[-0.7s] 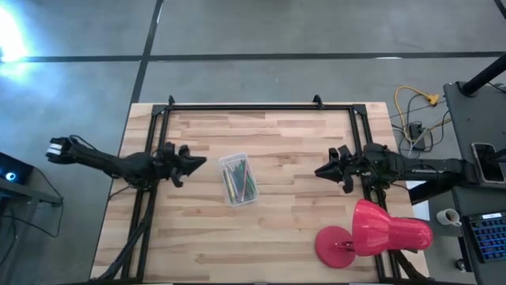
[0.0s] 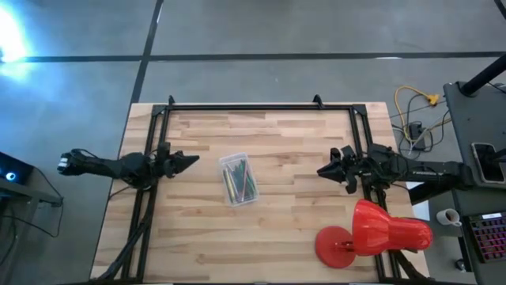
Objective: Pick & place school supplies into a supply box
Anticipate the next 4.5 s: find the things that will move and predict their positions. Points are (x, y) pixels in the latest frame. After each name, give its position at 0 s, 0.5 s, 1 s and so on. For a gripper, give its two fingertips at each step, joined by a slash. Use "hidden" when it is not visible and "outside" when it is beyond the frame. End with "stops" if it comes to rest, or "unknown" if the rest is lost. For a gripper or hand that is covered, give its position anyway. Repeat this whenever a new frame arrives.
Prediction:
robot's left gripper: (202, 160)/(202, 160) (195, 141)/(195, 141) (196, 143)/(196, 143) (196, 141)/(196, 141) (200, 145)/(200, 145) (202, 149)/(202, 149) (203, 152)/(203, 152) stops

